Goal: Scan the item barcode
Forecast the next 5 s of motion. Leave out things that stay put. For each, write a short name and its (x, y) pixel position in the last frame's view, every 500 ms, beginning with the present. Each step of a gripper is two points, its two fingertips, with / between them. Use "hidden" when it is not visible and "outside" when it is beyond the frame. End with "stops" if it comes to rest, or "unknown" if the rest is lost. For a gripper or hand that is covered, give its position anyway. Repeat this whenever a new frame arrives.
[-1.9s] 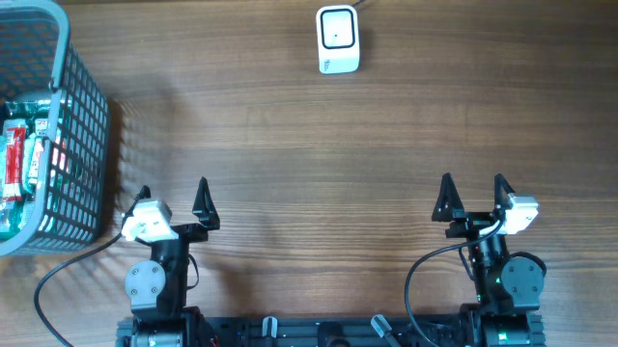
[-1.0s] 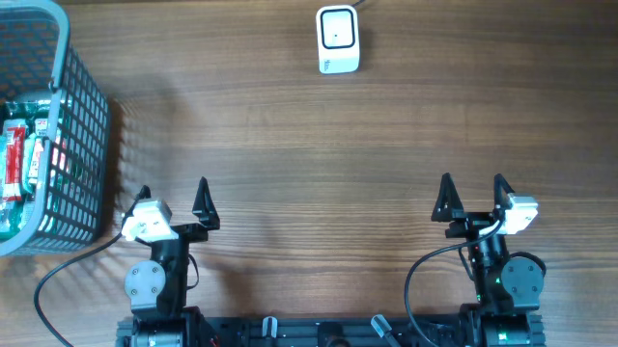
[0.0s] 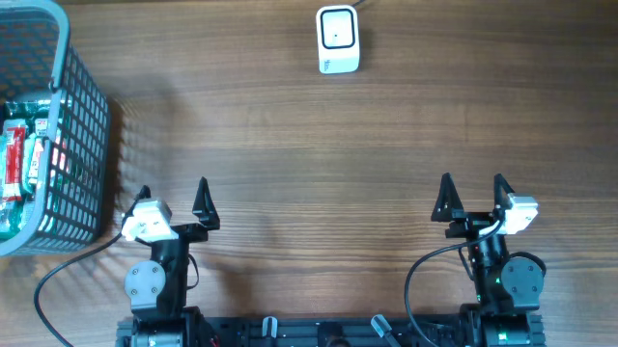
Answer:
robot's left gripper: (152, 187)/(201, 180) (145, 183)/(196, 176) (97, 171)/(163, 163) (60, 55)/(133, 38) outside/(21, 70) outside/(34, 133) (13, 173)/(63, 147) (34, 164)/(79, 148) (51, 173)/(93, 162) (60, 173)/(90, 166) (36, 156)/(67, 148)

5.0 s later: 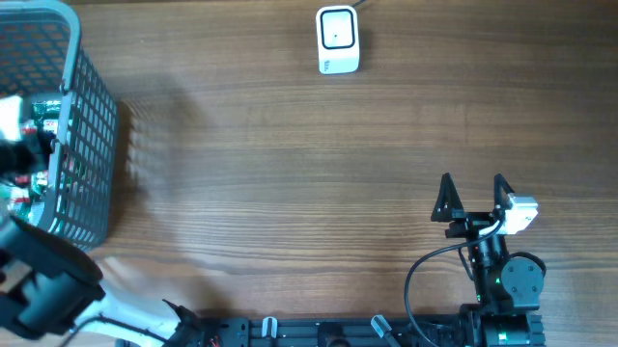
small red and white box: (58, 157) (58, 157) (58, 157) hidden (46, 149) (12, 118) (9, 69) hidden hidden hidden hidden
green-lidded jar: (70, 169) (70, 169) (70, 169) (70, 169) (65, 165) (33, 131) (42, 79) (162, 93) hidden hidden hidden
robot's left gripper: (36, 156)/(67, 148) outside/(12, 109) (31, 164)/(76, 146) (55, 176)/(92, 157) (63, 170)/(83, 159) (8, 133)/(32, 122) outside (150, 91)/(176, 76) (303, 127)/(327, 122) (360, 159)/(383, 157) (349, 159)/(395, 157)

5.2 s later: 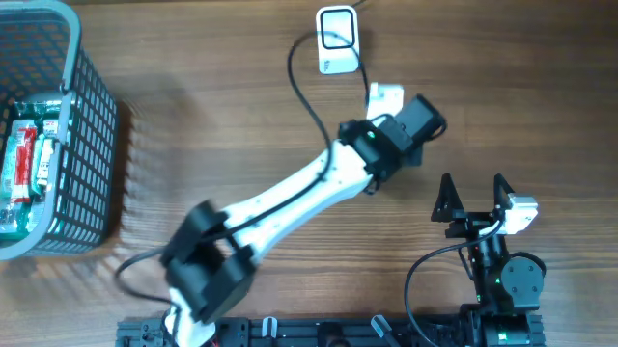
red stick sachet: (23, 165) hidden (23, 165) (23, 165) (23, 165) (22, 164) (21, 163) (24, 157) (31, 147) hidden hidden
robot's left gripper: (357, 135)/(407, 138) (131, 33)/(202, 20) outside outside/(18, 121) outside/(46, 157) (11, 164)/(58, 161) (18, 168)/(63, 166) (23, 166)/(69, 165) (39, 154)/(85, 155) (43, 158)/(89, 160) (58, 155)/(72, 155)

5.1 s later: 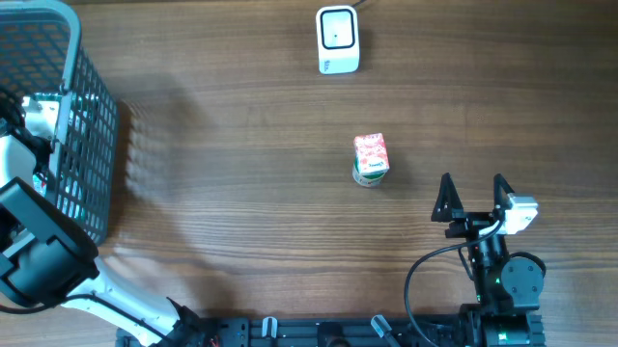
teal wipes packet: hidden hidden hidden (191, 89) (257, 131) (303, 163) (307, 167) stops
slim green and white pack: hidden hidden hidden (205, 94) (268, 133) (319, 162) (332, 168) stops
red stick sachet: hidden hidden hidden (182, 101) (248, 135) (288, 157) (281, 157) hidden hidden hidden hidden
robot's left gripper: (59, 155)/(69, 155) (45, 145)/(55, 144) outside (114, 67)/(128, 67) (273, 143)/(283, 143) (289, 163)/(333, 164) (285, 152)/(330, 152) (270, 154)/(297, 159) (95, 6)/outside outside (17, 155)/(60, 134)

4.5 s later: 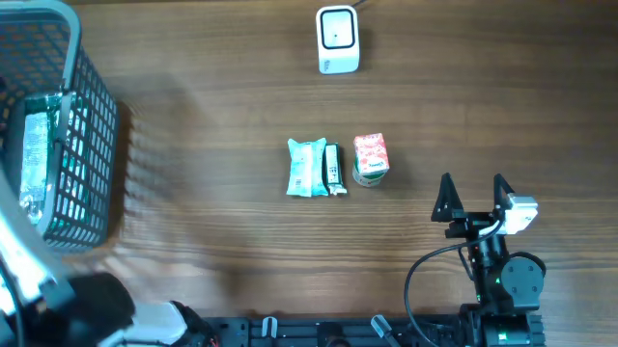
red stick sachet: hidden hidden hidden hidden hidden hidden (213, 121) (261, 139) (261, 136) (259, 136) (255, 138)
green 3M gloves package: (52, 161) (52, 161) (54, 159) (56, 158) (36, 132) (86, 103) (227, 128) (271, 159) (271, 156) (267, 157) (257, 164)
robot's left gripper: outside (17, 155)/(60, 134) (57, 149)/(98, 139) (68, 147)/(69, 147) (16, 91)/(16, 91) (30, 51)/(30, 50) (250, 123)/(250, 123) (269, 138)/(269, 138) (268, 136)/(270, 135) (268, 137)/(270, 136) (254, 147)/(281, 140)

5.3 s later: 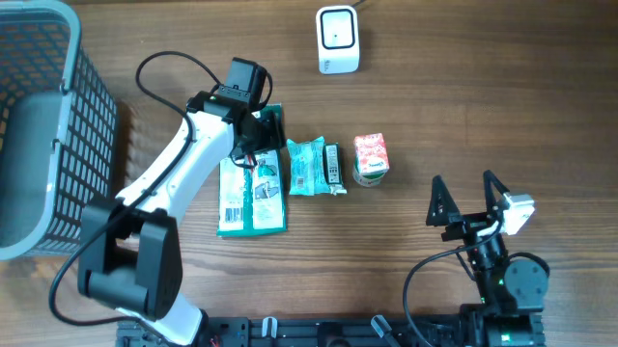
red stick sachet: (253, 138) (262, 123) (271, 111) (275, 108) (276, 109) (276, 109) (297, 132) (296, 154) (289, 166) (281, 178) (282, 183)
robot's left gripper: (255, 146)/(282, 139) (288, 124)/(307, 118) (292, 113)/(302, 104) (297, 112)/(302, 106) (299, 112)/(305, 105) (299, 112)/(305, 105) (264, 104)/(275, 94) (216, 127)/(237, 114) (204, 135)/(231, 121) (180, 144)/(226, 127) (179, 144)/(225, 127)
robot's right gripper: (437, 177)/(483, 172) (428, 126)/(472, 116) (347, 156)/(363, 149) (275, 148)/(288, 143) (270, 142)/(277, 142) (270, 140)/(270, 140) (285, 157)/(285, 157) (282, 176)/(285, 176) (275, 171)/(306, 161) (375, 130)/(425, 129) (371, 93)/(421, 94)

